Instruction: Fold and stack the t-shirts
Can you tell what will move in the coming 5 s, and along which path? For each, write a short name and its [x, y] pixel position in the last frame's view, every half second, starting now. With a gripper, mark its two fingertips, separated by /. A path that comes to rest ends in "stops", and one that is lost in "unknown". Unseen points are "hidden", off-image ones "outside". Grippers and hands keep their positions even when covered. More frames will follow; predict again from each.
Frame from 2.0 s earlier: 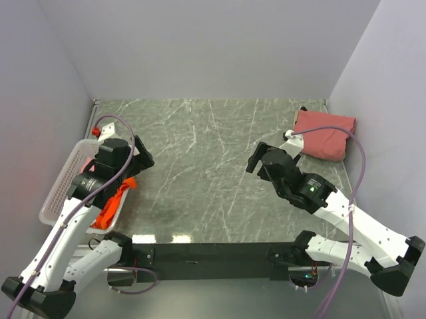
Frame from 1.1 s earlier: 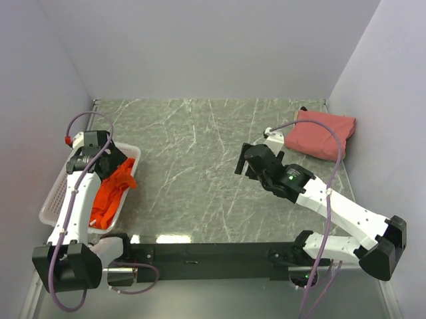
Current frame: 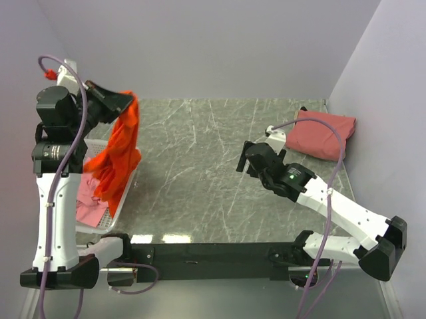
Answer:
orange t-shirt: [117, 157] [208, 133] [222, 175] [222, 175] [222, 175] [219, 180] [208, 189] [205, 190] stops
robot's left gripper: [132, 95]/[132, 95] [192, 91]/[192, 91] [165, 173]/[184, 161] [190, 197]/[210, 193] [203, 192]/[211, 191] [188, 196]/[188, 196] [161, 209]/[161, 209] [154, 203]/[154, 203] [152, 192]/[152, 192] stops
robot's right gripper: [242, 160]/[263, 165] [260, 156]/[280, 165] [258, 170]/[278, 178] [258, 173]/[279, 181] [258, 173]/[279, 181] [247, 165]/[267, 169] [247, 167]/[265, 170] [249, 179]/[266, 183] [250, 186]/[264, 190] [253, 194]/[262, 197] [251, 192]/[259, 194]

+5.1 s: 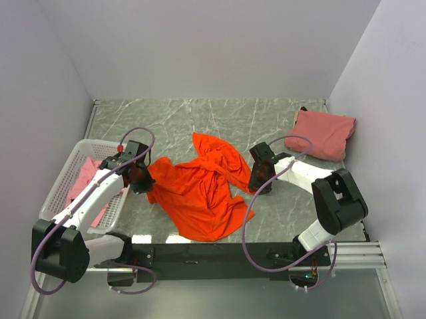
orange t-shirt: [202, 189] [202, 185] [195, 158] [203, 156] [204, 156] [204, 156] [206, 155] [211, 152] [198, 129] [199, 142] [210, 170]
robot's left gripper: [151, 189]/[151, 189] [152, 183]/[152, 183] [146, 109]/[147, 108] [157, 145]/[174, 143] [146, 185]/[159, 181] [145, 192]/[155, 188] [151, 192]/[154, 191] [153, 181]/[153, 181] [131, 100]/[131, 100] [120, 63]/[120, 63] [146, 131]/[146, 131]
robot's right gripper: [250, 190]/[257, 193] [257, 186]/[257, 186] [296, 157]/[296, 157] [293, 169]/[293, 169] [288, 168]/[288, 168] [287, 169]/[287, 169] [287, 170]/[287, 170] [288, 165]/[288, 165] [292, 106]/[292, 106] [307, 96]/[307, 96] [280, 120]/[291, 124]

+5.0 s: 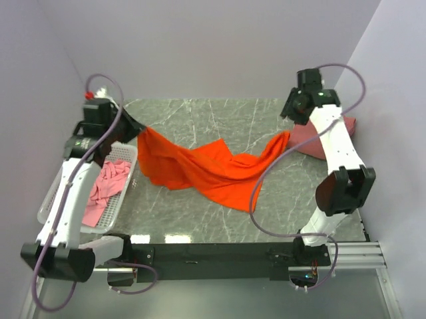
orange t-shirt: [210, 170] [210, 172] [210, 172] [210, 172] [198, 162] [197, 152] [204, 145] [209, 156] [214, 159] [220, 108] [218, 138]
robot's left gripper: [144, 126]/[144, 126] [147, 141]/[147, 141] [148, 147]/[148, 147] [145, 147]/[145, 147] [138, 135]/[138, 135] [121, 81]/[121, 81] [111, 90]/[111, 90] [105, 87]/[105, 87] [153, 69]/[153, 69] [146, 42]/[146, 42] [89, 86]/[89, 86]
robot's right gripper: [283, 117]/[293, 121] [252, 187]/[263, 189] [245, 203]/[255, 206] [244, 206]/[251, 207] [248, 177]/[248, 177] [286, 105]/[286, 105] [316, 122]/[316, 122] [348, 124]/[348, 124] [299, 92]/[299, 92] [302, 71]/[302, 71] [373, 119]/[373, 119]

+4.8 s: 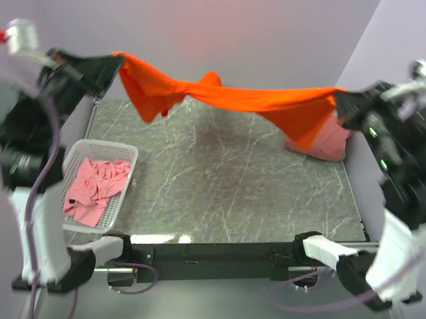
orange t-shirt: [226, 100] [207, 195] [218, 200] [221, 201] [221, 201] [221, 202] [222, 206] [224, 210] [224, 211] [224, 211] [220, 206]
robot's left gripper: [121, 54]/[121, 54] [83, 102]/[83, 102] [160, 122]/[160, 122] [178, 146]/[178, 146] [169, 145]/[169, 145] [163, 151]/[163, 151] [160, 178]/[160, 178] [152, 201]/[169, 190] [157, 162]/[169, 156] [161, 166]/[171, 161] [165, 159]/[165, 159]
robot's right gripper: [337, 90]/[337, 90] [380, 138]/[380, 138] [305, 135]/[305, 135] [273, 137]/[273, 137] [281, 137]/[281, 137] [283, 138]/[283, 138] [287, 140]/[287, 140] [289, 155]/[292, 155] [285, 150]/[293, 152] stops

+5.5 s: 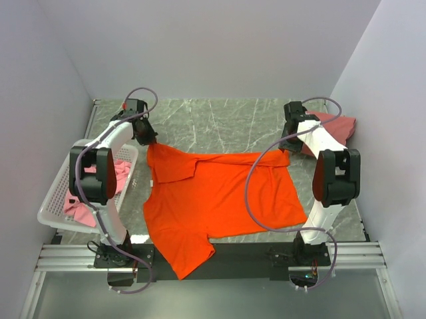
robot's left gripper: [155, 142]/[155, 142] [153, 143]/[154, 143] [150, 139]/[157, 135] [151, 142]/[157, 139] [156, 149]/[156, 149] [157, 149]/[157, 148] [158, 147]/[173, 139] [178, 170]/[194, 163] [178, 169]/[194, 162] [175, 172]/[191, 164] [168, 173]/[184, 164]
robot's right gripper: [284, 152]/[292, 154] [280, 158]/[287, 161] [281, 163]/[287, 165] [285, 165]/[285, 165] [287, 166]/[287, 166] [290, 155]/[290, 155] [287, 161]/[289, 162] [287, 159]/[290, 160] [291, 155]/[291, 155] [291, 159]/[291, 159] [284, 176]/[284, 176]

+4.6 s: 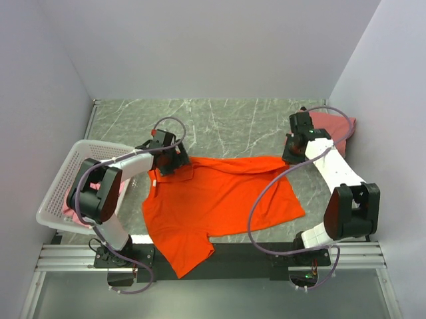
orange t-shirt: [213, 201] [209, 205] [209, 205] [209, 205] [208, 202] [206, 183] stops
robot's left gripper: [173, 172]/[190, 164] [168, 174]/[184, 165] [164, 179]/[182, 170] [164, 159]/[181, 150] [164, 159]/[180, 149] [172, 139]/[187, 131] [160, 139]/[174, 131] [157, 154]/[168, 148] [160, 153]/[163, 151] stops
robot's right gripper: [287, 163]/[287, 163] [284, 180]/[284, 180] [280, 185]/[288, 186] [269, 162]/[275, 163] [265, 167]/[271, 169] [270, 160]/[276, 162] [270, 156]/[275, 158] [264, 159]/[270, 161] [266, 165]/[272, 167] stops

